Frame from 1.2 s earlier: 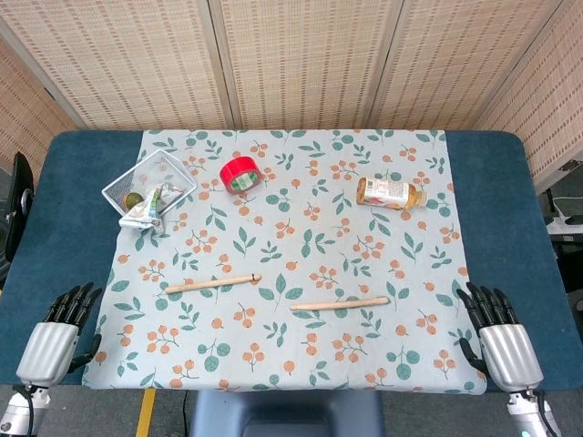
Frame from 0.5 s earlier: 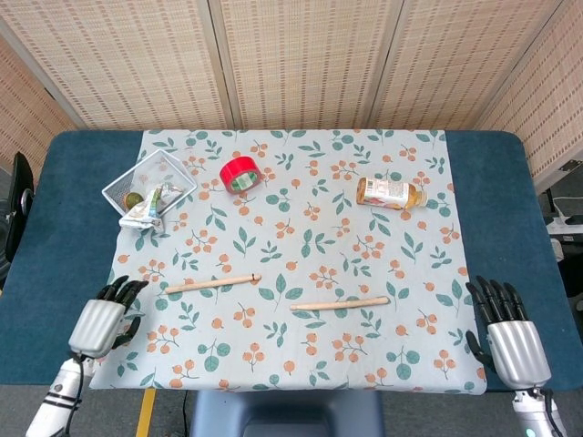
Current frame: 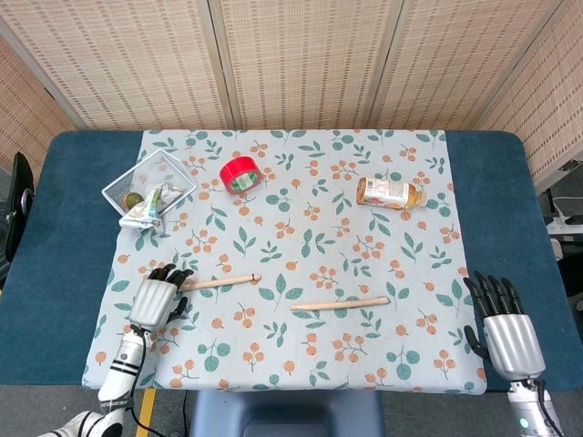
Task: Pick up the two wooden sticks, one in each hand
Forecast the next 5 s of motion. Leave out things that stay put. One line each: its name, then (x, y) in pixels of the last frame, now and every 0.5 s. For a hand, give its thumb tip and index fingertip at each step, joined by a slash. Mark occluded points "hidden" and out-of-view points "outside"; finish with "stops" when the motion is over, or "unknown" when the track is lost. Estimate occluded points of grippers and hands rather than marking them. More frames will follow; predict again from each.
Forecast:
wooden stick with dark mark: (213, 283) (213, 283) (213, 284) (213, 286) (213, 285) (206, 281) (198, 279) (194, 281) (193, 281) (191, 280) (206, 279)
plain wooden stick: (340, 304) (340, 304) (340, 304) (340, 304) (340, 304) (340, 304) (340, 304) (340, 305) (340, 309) (339, 308) (321, 301)
left robot hand: (185, 298)/(192, 271) (194, 295)/(200, 272) (197, 295)/(202, 275) (197, 295)/(201, 276) (197, 294)/(200, 277) (189, 292)/(191, 277) (180, 291)/(181, 277) (175, 292)/(176, 279) (175, 293)/(175, 280) (173, 292)/(173, 279) (187, 293)/(188, 279)
right robot hand: (466, 327)/(465, 279) (467, 327)/(465, 279) (466, 329)/(464, 281) (465, 330)/(462, 282) (465, 330)/(461, 283) (439, 329)/(428, 284) (397, 323)/(383, 287) (362, 315)/(353, 292) (361, 315)/(353, 295) (362, 314)/(354, 295) (343, 308)/(336, 290)

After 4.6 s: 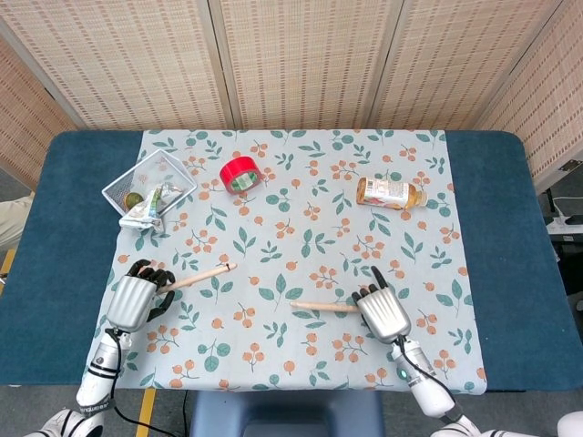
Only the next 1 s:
wooden stick with dark mark: (190, 280) (210, 279) (229, 279)
plain wooden stick: (339, 308) (316, 299) (293, 290)
left robot hand: (172, 292)/(173, 279) (191, 293)/(192, 279) (210, 294)/(211, 279)
right robot hand: (363, 314)/(354, 295) (338, 306)/(331, 289) (313, 298)/(307, 283)

